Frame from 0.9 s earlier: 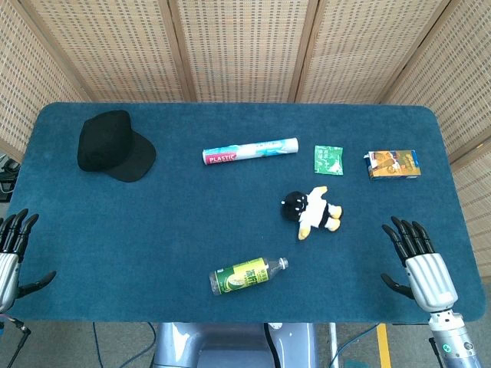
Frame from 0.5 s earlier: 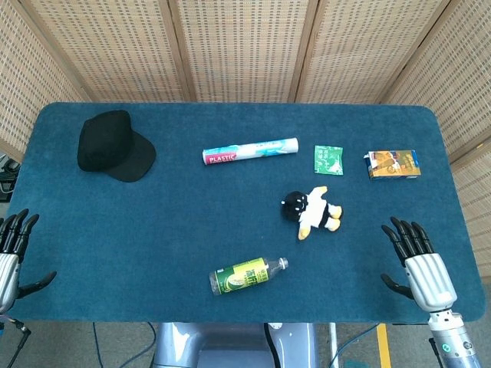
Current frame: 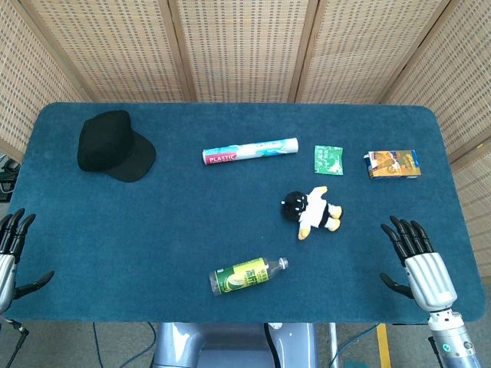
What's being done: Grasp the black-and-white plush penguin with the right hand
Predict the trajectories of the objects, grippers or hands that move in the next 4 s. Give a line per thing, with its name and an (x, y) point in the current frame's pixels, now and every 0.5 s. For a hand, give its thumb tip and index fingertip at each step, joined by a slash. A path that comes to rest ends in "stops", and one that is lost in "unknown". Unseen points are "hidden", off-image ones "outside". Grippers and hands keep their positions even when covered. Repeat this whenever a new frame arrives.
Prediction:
right robot hand: (381, 274)/(381, 225) (371, 255)/(364, 218) (340, 239)/(334, 210) (319, 236)/(311, 213) (310, 236)/(301, 218) (306, 236)/(298, 218) (305, 236)/(300, 221) (307, 236)/(302, 225) (307, 236)/(303, 227)

